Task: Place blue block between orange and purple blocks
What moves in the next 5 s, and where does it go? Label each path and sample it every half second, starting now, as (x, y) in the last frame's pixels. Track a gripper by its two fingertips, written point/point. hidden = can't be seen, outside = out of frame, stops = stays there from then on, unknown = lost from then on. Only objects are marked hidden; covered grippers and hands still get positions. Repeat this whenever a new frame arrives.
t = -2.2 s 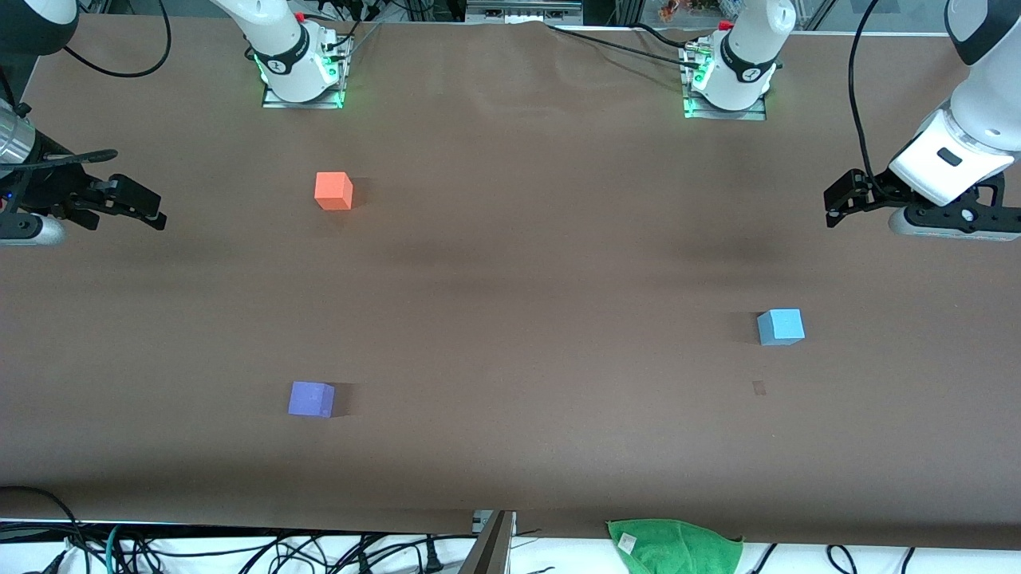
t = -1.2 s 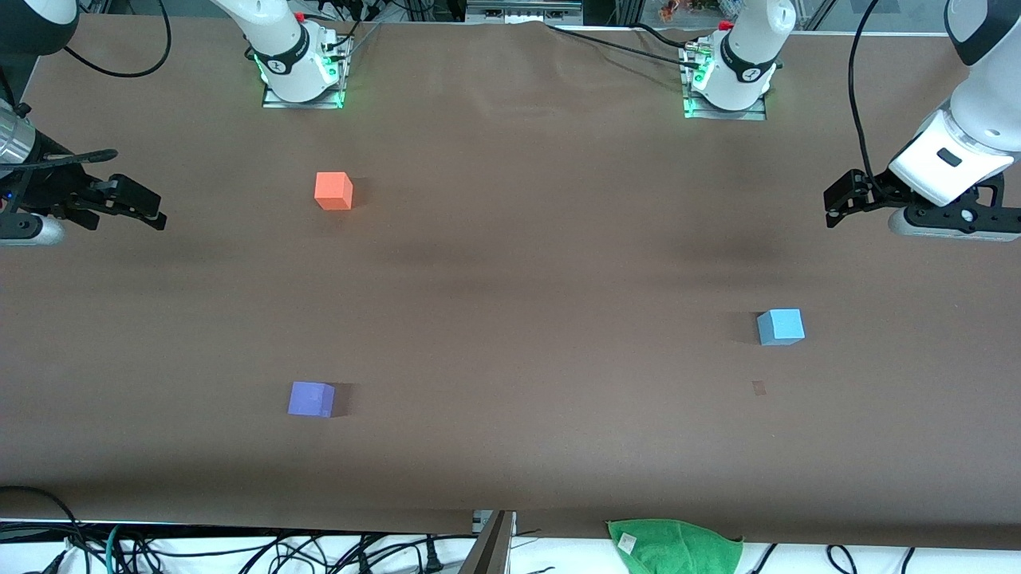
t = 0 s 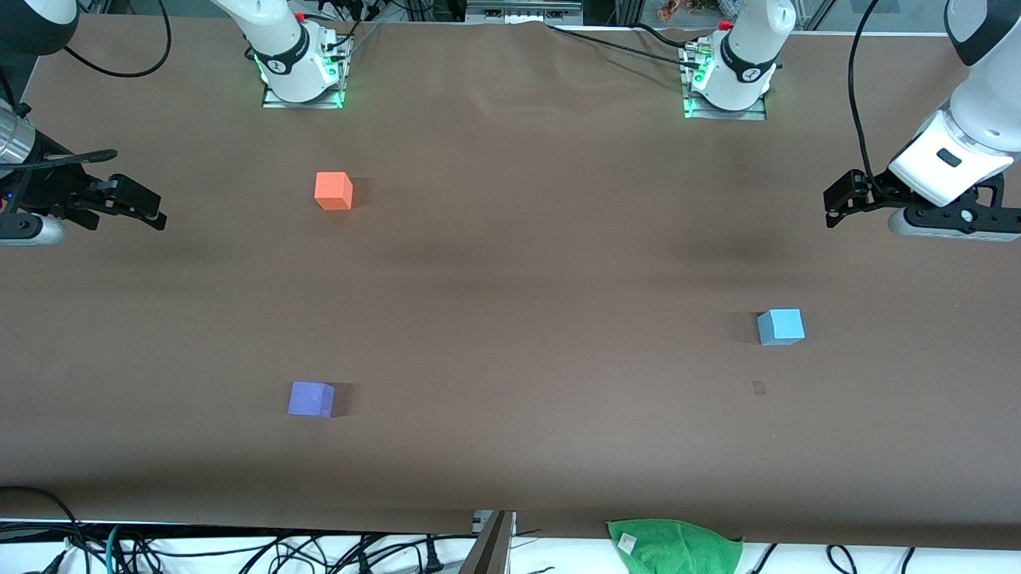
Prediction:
light blue block: (780, 327) (780, 327) (780, 327) (780, 327) (780, 327) (780, 327) (780, 327) (779, 327) (773, 328) (707, 313) hidden
robot's left gripper: (831, 221)/(895, 226) (830, 219)/(894, 223) (838, 234)/(898, 233) (814, 305)/(867, 304) (781, 335)/(827, 333) (760, 333)/(802, 332) (758, 333)/(799, 330) (760, 333)/(792, 332) (758, 336)/(785, 335) (694, 316)/(722, 320) (546, 272)/(573, 274)

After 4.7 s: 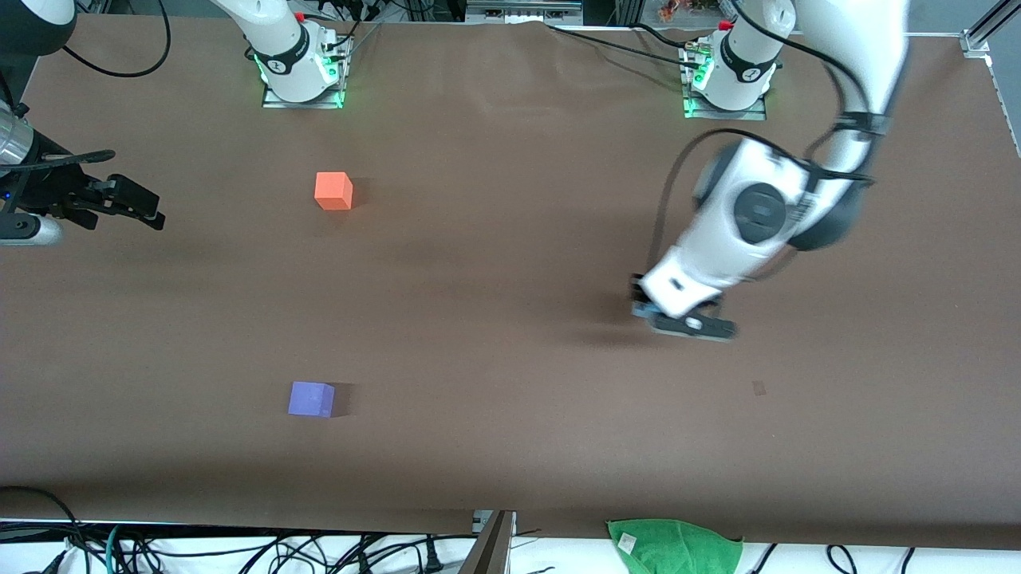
light blue block: (653, 300) hidden hidden hidden (509, 271) stops
robot's left gripper: (647, 304)/(676, 308) (521, 270)/(548, 270) (495, 275)/(521, 274) (488, 274)/(532, 272) (566, 259)/(619, 256) (723, 266)/(787, 261) (820, 259)/(884, 252) (838, 226)/(904, 228) (836, 211)/(900, 212) (826, 208)/(887, 211) (823, 207)/(884, 210)
robot's right gripper: (98, 223)/(159, 224) (96, 223)/(157, 224) (92, 224)/(153, 225) (93, 226)/(153, 227) (155, 255)/(210, 255) (264, 275)/(315, 269) (388, 278)/(435, 282) (472, 266)/(516, 272) (492, 273)/(534, 277) (487, 276)/(529, 280) (492, 282)/(518, 286)

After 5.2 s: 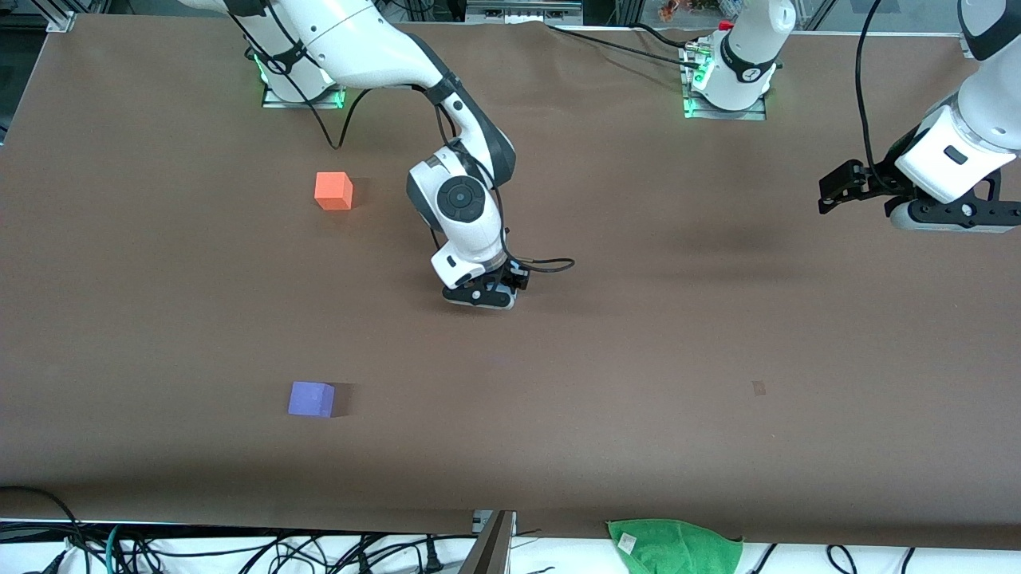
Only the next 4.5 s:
light blue block: (504, 276) (452, 300) (361, 309) (344, 301) (328, 293) stops
robot's right gripper: (488, 287)/(512, 291) (437, 309)/(460, 312) (346, 323)/(370, 325) (316, 303)/(340, 304) (309, 302)/(331, 303) (301, 303)/(338, 303) (282, 312)/(323, 313) (246, 295)/(291, 295) (163, 231)/(216, 229) (114, 194)/(174, 191)

